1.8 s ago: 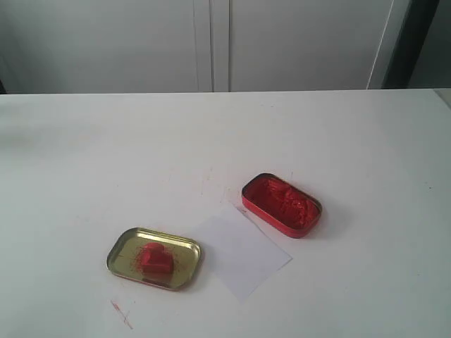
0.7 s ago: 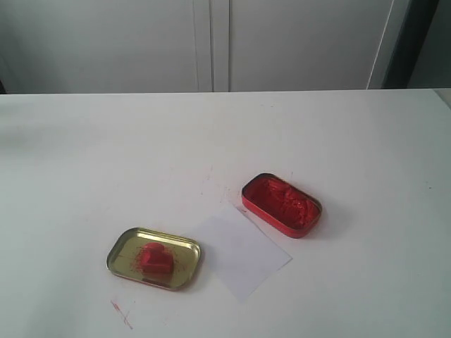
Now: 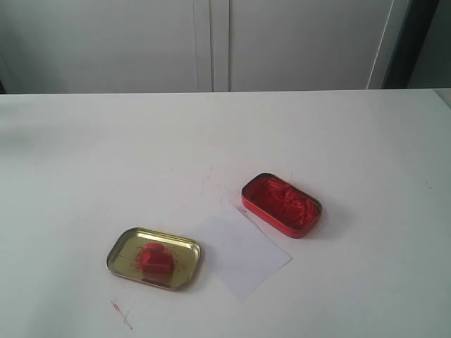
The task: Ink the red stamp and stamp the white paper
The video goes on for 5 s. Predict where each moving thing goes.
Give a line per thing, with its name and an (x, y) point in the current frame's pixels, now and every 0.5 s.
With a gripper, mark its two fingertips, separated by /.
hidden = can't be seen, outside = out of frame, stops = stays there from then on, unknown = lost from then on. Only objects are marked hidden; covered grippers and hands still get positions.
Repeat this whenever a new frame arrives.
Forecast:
robot's left gripper: outside outside outside outside outside (58, 182)/(59, 183) (100, 198)/(101, 200) (98, 200)/(99, 202) (100, 197)/(101, 200) (116, 210)/(116, 213) (132, 229)/(131, 232)

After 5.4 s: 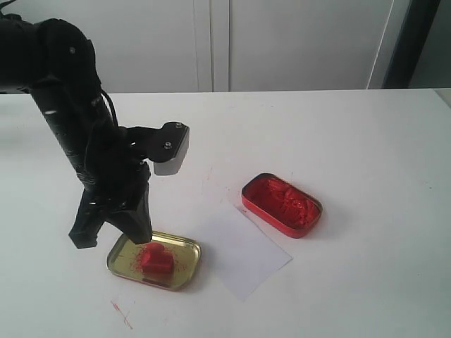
red stamp: (156, 259) (156, 259) (156, 259) (156, 259) (156, 259) (156, 259) (156, 259) (167, 235) (179, 208) (193, 182) (230, 179)
robot's left gripper: (146, 238)/(145, 241) (145, 225)/(142, 236) (149, 215)/(142, 242) (153, 223)/(148, 249) (162, 227)/(158, 254) (154, 242)/(150, 267) (156, 247)/(155, 260) (162, 228)/(161, 240) (175, 189)/(176, 200) (190, 171)/(191, 181) (236, 174)/(238, 184)

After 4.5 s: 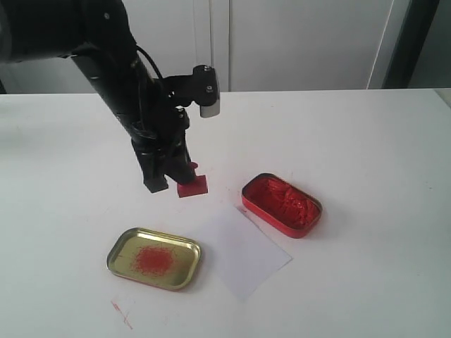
red stamp: (191, 182) (227, 179) (259, 178) (268, 184) (268, 191) (269, 194) (270, 194) (271, 194) (270, 194) (264, 194) (260, 194)
red ink tin: (282, 205) (282, 205) (282, 205) (282, 205) (282, 205) (282, 205) (282, 205) (282, 205) (282, 205) (276, 205) (272, 207)
robot's left gripper: (188, 171)/(189, 181) (234, 174)/(236, 184) (258, 166)/(261, 175) (269, 172)/(272, 181) (272, 176)/(275, 185) (265, 184)/(268, 193) (269, 192)/(272, 201) (268, 198)/(271, 206) (269, 195)/(272, 203) (263, 190)/(266, 198) (260, 185)/(263, 193)

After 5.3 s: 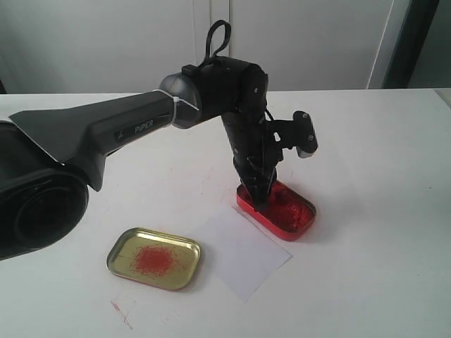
red stamp: (264, 196) (262, 195) (260, 193) (259, 191) (258, 189) (249, 181) (235, 168) (227, 196) (228, 217) (231, 232) (231, 233)
robot's left gripper: (266, 185)/(268, 195) (264, 181)/(266, 191) (267, 180)/(269, 191) (267, 175)/(269, 186) (265, 176)/(268, 187) (256, 172)/(259, 182) (240, 161)/(244, 170) (224, 191)/(228, 200) (229, 211)/(233, 221) (233, 223)/(237, 233) (231, 225)/(235, 235)

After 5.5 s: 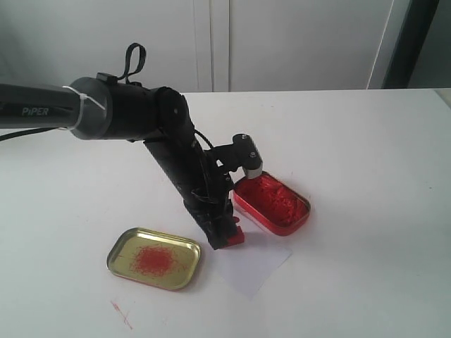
red stamp: (230, 234) (230, 234) (230, 234) (230, 234) (227, 235) (225, 231) (226, 225) (231, 221) (235, 217) (214, 201) (192, 185)
white paper sheet: (240, 250) (240, 250) (240, 250) (240, 250) (238, 251) (235, 250) (233, 248) (228, 250) (223, 252) stops
robot's left gripper: (228, 233)/(232, 242) (228, 236)/(232, 245) (228, 236)/(232, 245) (228, 236)/(232, 245) (228, 231)/(232, 240) (224, 229)/(228, 238) (228, 211)/(232, 221) (228, 209)/(233, 219) (236, 206)/(242, 213) (218, 164)/(224, 166) (177, 158)/(181, 157)

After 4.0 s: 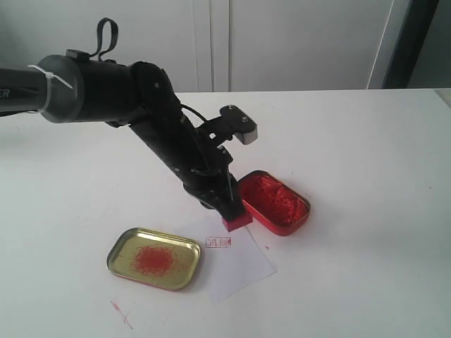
red stamp: (235, 217) (214, 201) (192, 185) (179, 179) (177, 188) (175, 196) (172, 201) (168, 200) stops
robot's left gripper: (236, 206)/(242, 213) (218, 164)/(224, 166) (177, 158)/(181, 157) (175, 179)/(180, 177) (173, 190)/(179, 187) (170, 197)/(176, 194) (166, 200)/(178, 195) (145, 197)/(163, 193) (147, 190)/(149, 189) (146, 182)/(148, 181) (107, 173)/(109, 173)

